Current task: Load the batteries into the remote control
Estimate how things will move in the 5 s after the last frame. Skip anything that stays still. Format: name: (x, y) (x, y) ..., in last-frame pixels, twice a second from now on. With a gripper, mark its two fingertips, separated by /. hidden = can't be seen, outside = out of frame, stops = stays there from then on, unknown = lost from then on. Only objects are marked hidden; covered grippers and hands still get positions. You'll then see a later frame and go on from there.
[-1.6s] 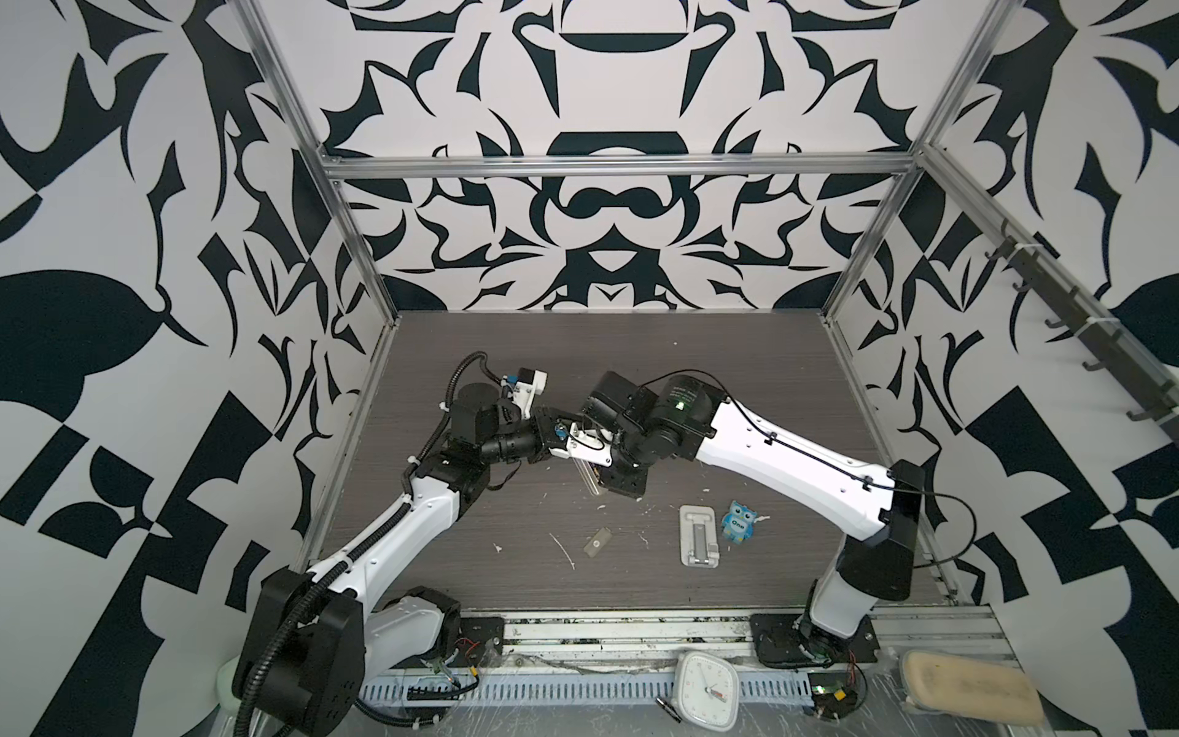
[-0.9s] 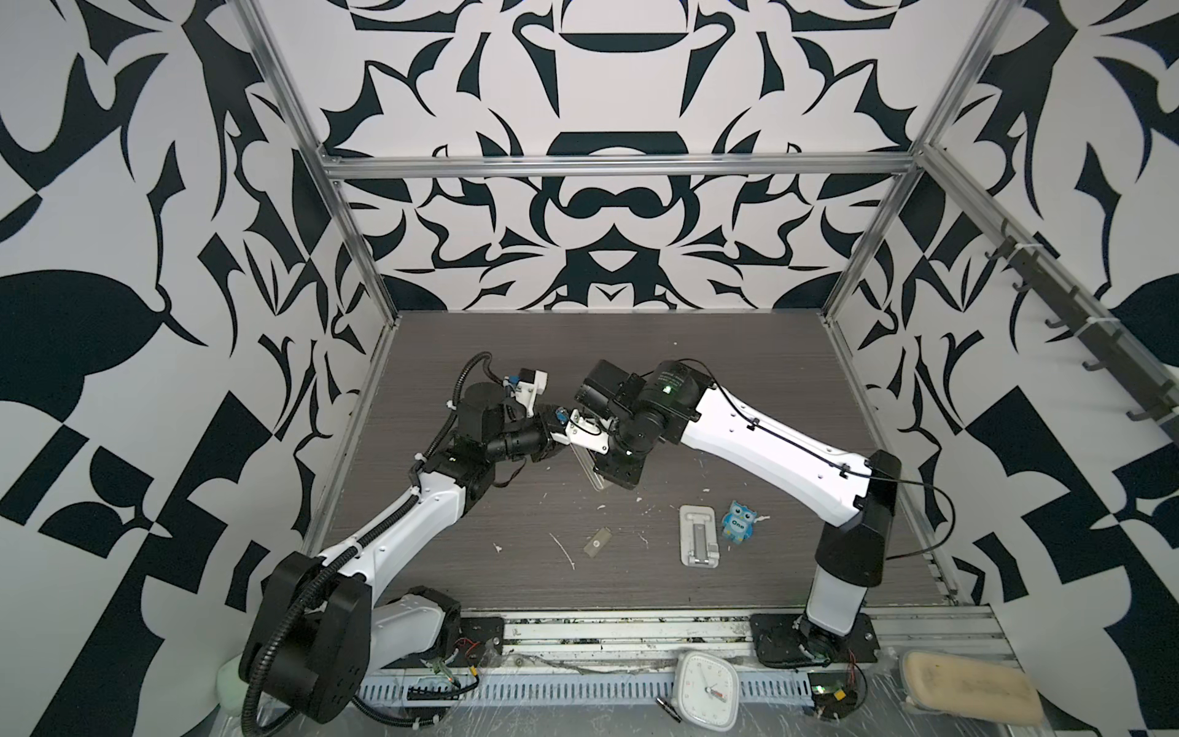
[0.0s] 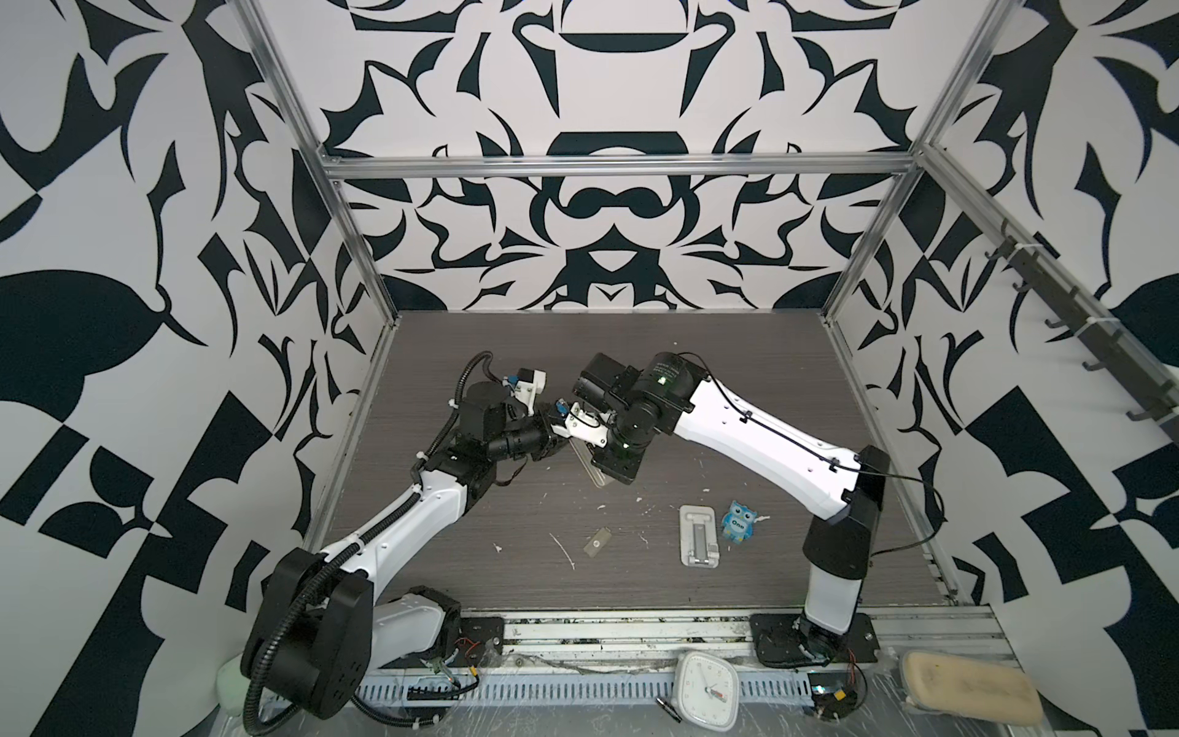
robot's right gripper: (607, 466)/(608, 465) (607, 466)/(608, 465) (607, 467)/(607, 466) (609, 469)/(609, 468) (610, 470)/(611, 469) (611, 471)/(611, 470) (617, 478)/(617, 477) (619, 482)/(623, 473) (619, 491)/(630, 467) (612, 490)/(626, 464) (610, 480)/(628, 452)

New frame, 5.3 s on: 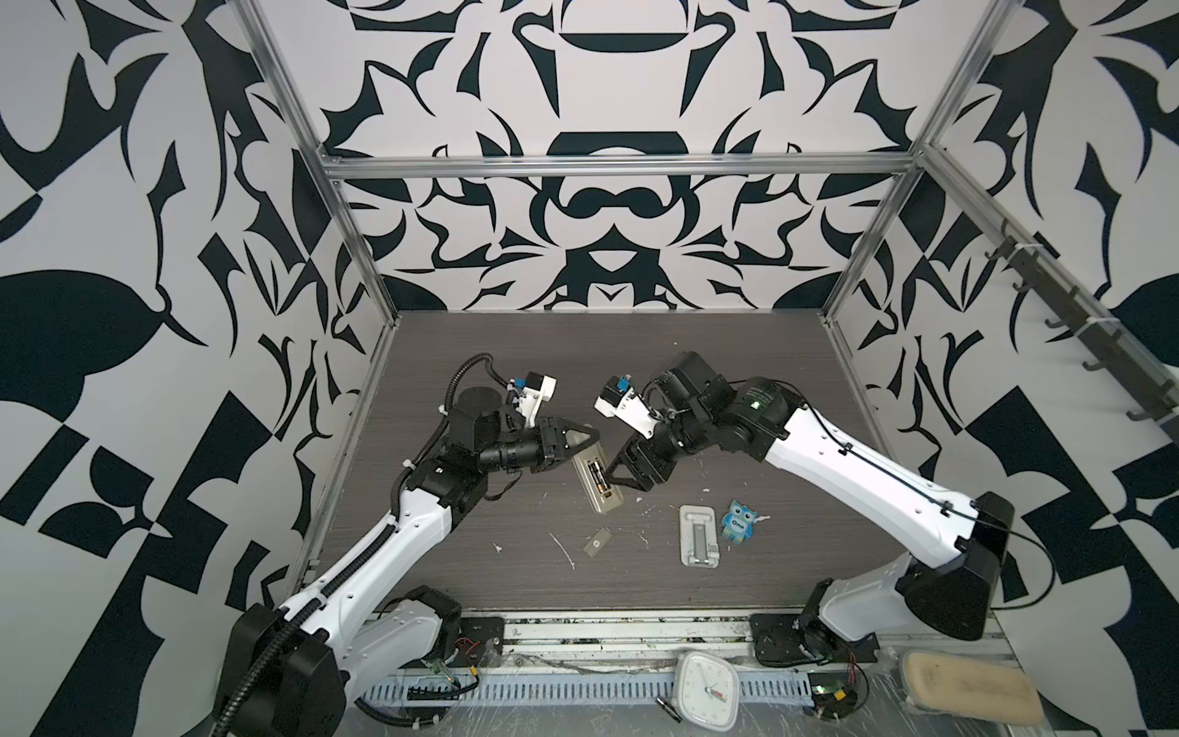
beige remote control: (597, 479) (597, 481) (597, 481) (597, 479) (595, 476) (579, 481) (556, 497) (534, 527) (536, 542) (543, 537) (548, 528)
robot's left gripper: (595, 439)/(599, 436) (596, 442)/(600, 439) (596, 442)/(600, 438) (596, 439)/(600, 436) (595, 438)/(599, 435) (577, 449)/(581, 445) (544, 465)/(550, 460) (520, 496)/(526, 490) (523, 515)/(529, 508) (535, 508)/(542, 503) (543, 497)/(550, 492)
robot's right gripper: (606, 479)/(623, 453) (597, 482)/(611, 461) (597, 485)/(608, 465) (597, 484)/(604, 470) (601, 480)/(607, 467) (606, 464)/(624, 444) (623, 479)/(650, 468) (602, 533)/(635, 526) (596, 531)/(627, 529) (603, 531)/(620, 531) (602, 527)/(614, 525)

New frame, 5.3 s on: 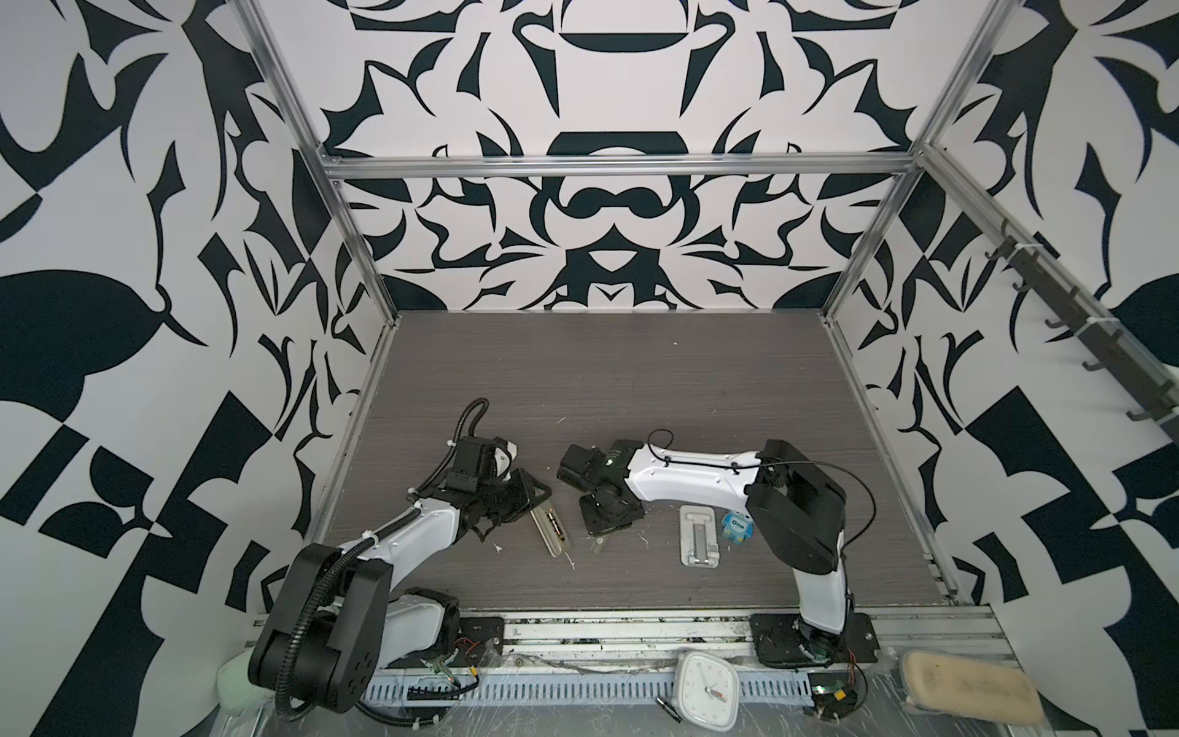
small beige battery cover: (599, 540) (599, 540) (600, 525) (608, 501) hidden hidden hidden hidden hidden hidden hidden
robot's left gripper: (542, 497)/(550, 492) (528, 501)/(554, 483) (520, 499)/(549, 489) (549, 488)/(585, 500) (588, 452)/(619, 487) (605, 452)/(620, 493) (619, 458)/(626, 492) (631, 459)/(634, 480) (633, 463)/(633, 466) (633, 466)/(633, 468) (633, 476)/(633, 478)
robot's right gripper: (606, 525)/(611, 523) (607, 525)/(611, 523) (611, 522)/(613, 521) (625, 494)/(626, 494) (651, 462)/(651, 462) (650, 453)/(651, 453) (648, 454)/(649, 454) (648, 456)/(649, 457) (650, 460)/(651, 460) (641, 457)/(660, 459) (645, 406)/(684, 412)

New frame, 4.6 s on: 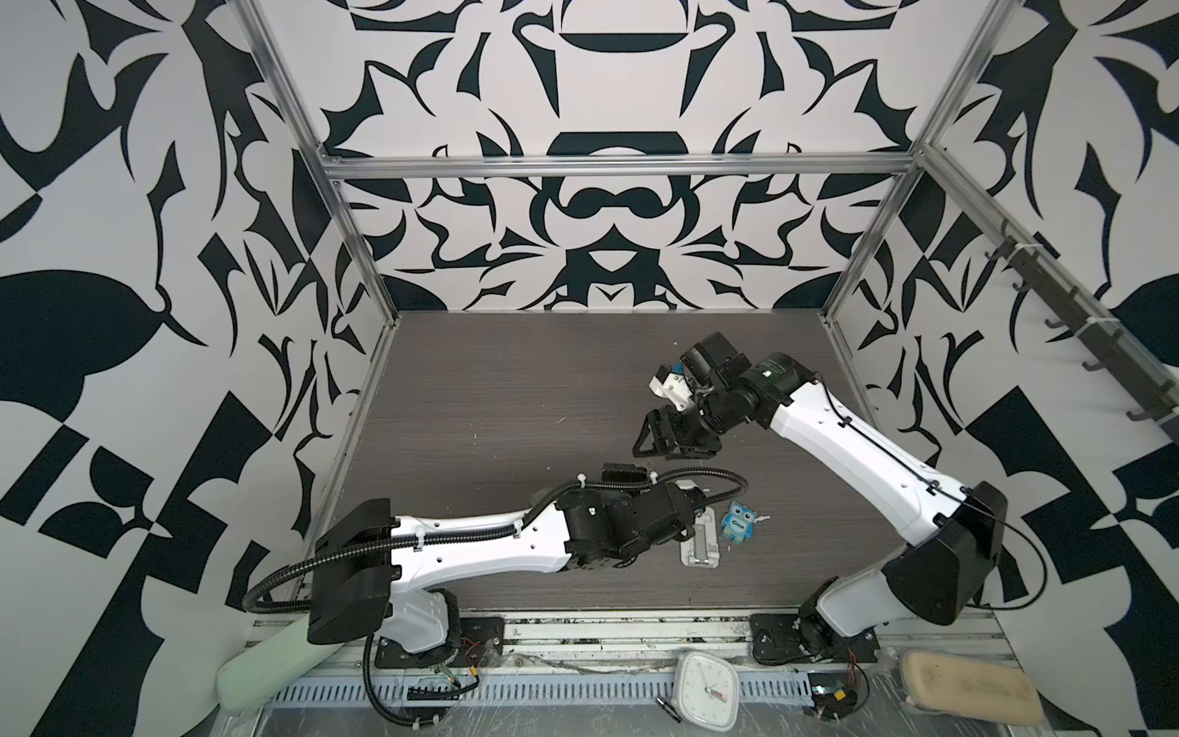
small beige battery cover: hidden hidden hidden (566, 437) (552, 440) (551, 446) (570, 459) (618, 479) (627, 509) (625, 517) hidden
robot's left gripper: (632, 468)/(632, 469) (632, 479)/(633, 480) (577, 456)/(579, 456) (571, 448)/(573, 448) (555, 451)/(556, 451) (551, 452)/(553, 452) (571, 466)/(572, 466) (616, 490)/(617, 490) (630, 512)/(631, 512) stops
robot's right gripper: (635, 452)/(665, 455) (655, 394)/(696, 401) (656, 406)/(696, 414) (575, 424)/(615, 426) (544, 424)/(577, 424) (529, 437)/(562, 435) (556, 446)/(590, 435) (657, 499)/(667, 444) (659, 521)/(652, 468) (645, 521)/(635, 481) (640, 517)/(633, 489)

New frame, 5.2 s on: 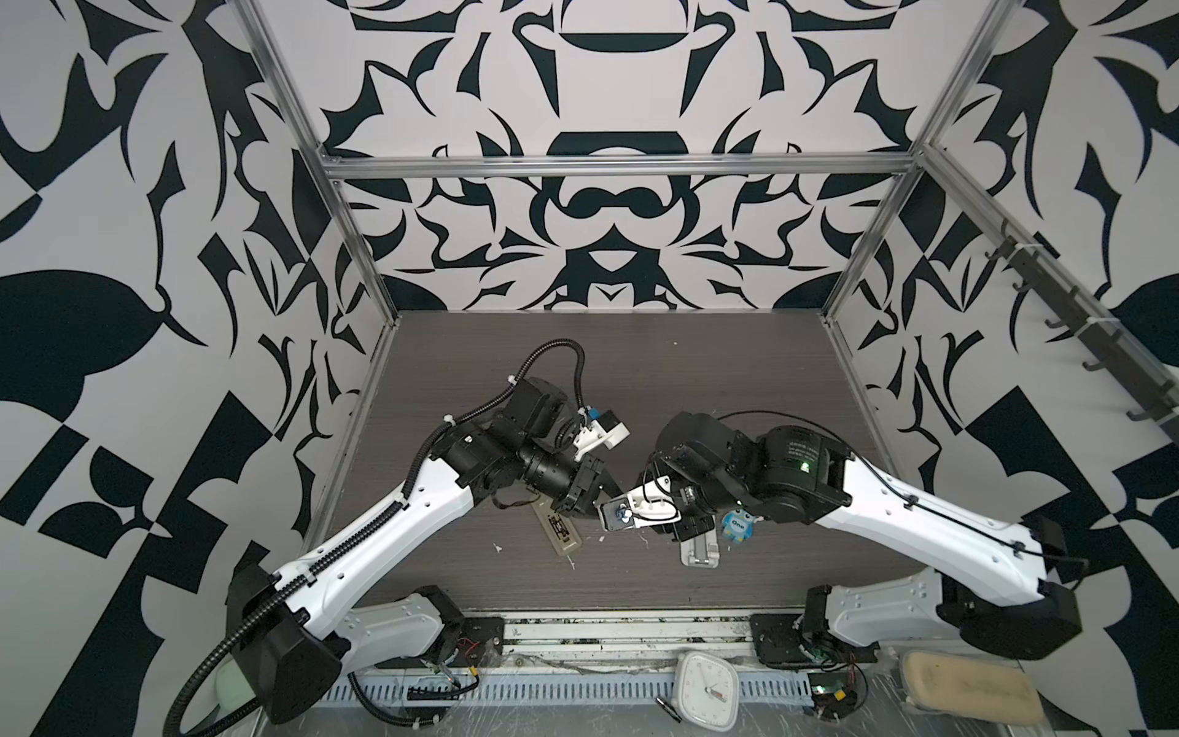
beige remote control: (556, 523) (556, 523) (556, 523) (556, 523) (556, 523) (574, 511) (580, 505) stops
small beige battery cover: hidden hidden hidden (641, 471) (656, 456) (674, 445) hidden hidden hidden hidden hidden
robot's left gripper: (633, 517)/(634, 517) (632, 516)/(636, 514) (604, 503)/(624, 498) (530, 549)/(561, 529) (539, 551)/(568, 527) (574, 529)/(601, 508) (585, 521)/(614, 499) (509, 508)/(531, 478) (510, 515)/(532, 486) (507, 524)/(529, 496) (506, 524)/(528, 496)
robot's right gripper: (640, 515)/(633, 492) (643, 514)/(638, 497) (647, 507)/(645, 490) (655, 484)/(660, 470) (669, 472)/(677, 462) (682, 465)/(691, 456) (672, 469)/(680, 459) (621, 490)/(623, 479) (604, 495)/(604, 484) stops

